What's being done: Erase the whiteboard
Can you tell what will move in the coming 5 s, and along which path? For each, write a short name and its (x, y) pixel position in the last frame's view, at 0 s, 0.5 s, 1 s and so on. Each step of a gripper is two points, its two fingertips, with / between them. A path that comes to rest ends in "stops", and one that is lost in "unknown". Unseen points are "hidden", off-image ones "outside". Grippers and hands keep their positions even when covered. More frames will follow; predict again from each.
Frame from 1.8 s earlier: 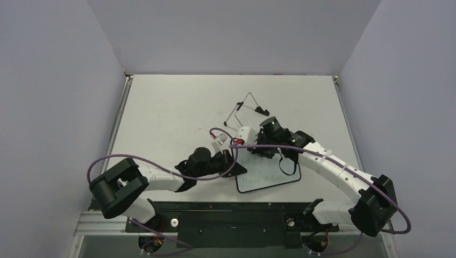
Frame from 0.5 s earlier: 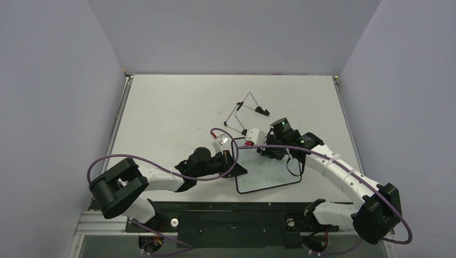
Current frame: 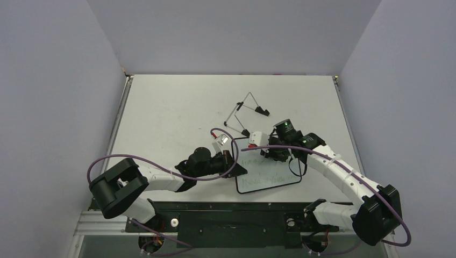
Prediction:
blue eraser: (269, 154) (268, 154) (268, 151) (269, 150) (269, 151) (270, 148) (274, 147) (273, 149) (276, 146) (274, 146) (271, 151)
robot's right gripper: (272, 156)/(273, 154) (275, 148)/(276, 146) (275, 149)/(275, 147) (270, 154)/(271, 152) (273, 153)/(274, 151) (272, 151)/(273, 149) (276, 149)/(277, 148) (278, 148)/(279, 146) (275, 153)/(275, 151) (279, 146)/(280, 144) (276, 154)/(277, 152)

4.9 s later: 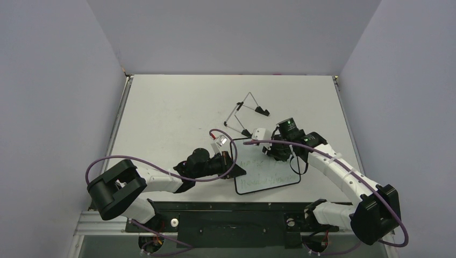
blue eraser: (271, 151) (273, 149) (275, 148) (273, 151) (276, 148) stops
robot's right gripper: (274, 156)/(275, 154) (277, 151)/(278, 149) (280, 147)/(281, 145) (279, 151)/(280, 150) (280, 150)/(281, 148) stops

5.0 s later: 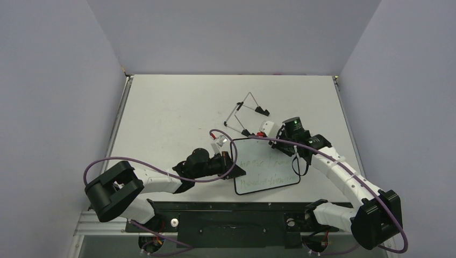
robot's right gripper: (283, 148)/(284, 146) (282, 154)/(282, 152) (282, 153)/(283, 151) (282, 152)/(283, 150) (281, 151)/(282, 150) (280, 151)/(281, 149) (283, 147)/(284, 146) (283, 156)/(284, 154) (292, 146)/(293, 145) (287, 153)/(288, 151) (285, 155)/(286, 153)

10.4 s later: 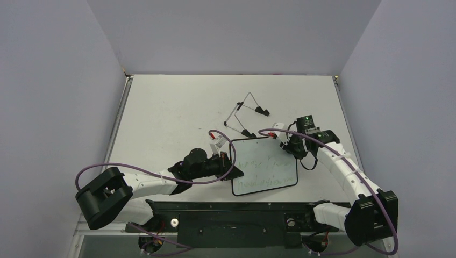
blue eraser: (288, 147) (286, 145) (285, 143) (285, 141) (286, 140) (286, 144) (286, 143) (282, 147) (284, 143) (268, 144) (274, 140)
robot's right gripper: (293, 154)/(294, 152) (288, 146)/(289, 144) (293, 158)/(294, 156) (290, 148)/(292, 146) (289, 156)/(289, 155) (293, 153)/(294, 151) (295, 149)/(296, 147) (287, 155)/(288, 153) (289, 153)/(290, 151) (252, 149)/(253, 147) (275, 143)/(277, 142)

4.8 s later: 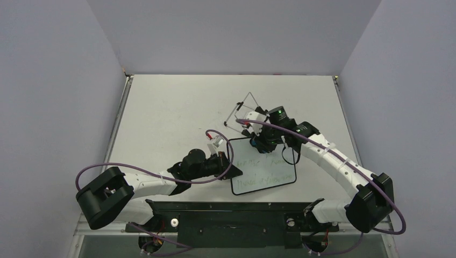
blue eraser: (259, 144) (264, 141) (251, 144) (249, 145) (241, 145) (267, 143) (265, 142) (260, 142) (263, 146) (246, 147) (245, 145)
robot's right gripper: (259, 147)/(260, 145) (268, 146)/(269, 145) (247, 146)/(248, 144) (245, 150)/(246, 148) (240, 148)/(241, 147) (275, 144)/(276, 143) (255, 151)/(256, 150) (271, 140)/(272, 139) (260, 151)/(261, 149) (256, 141)/(258, 140) (243, 149)/(244, 147)

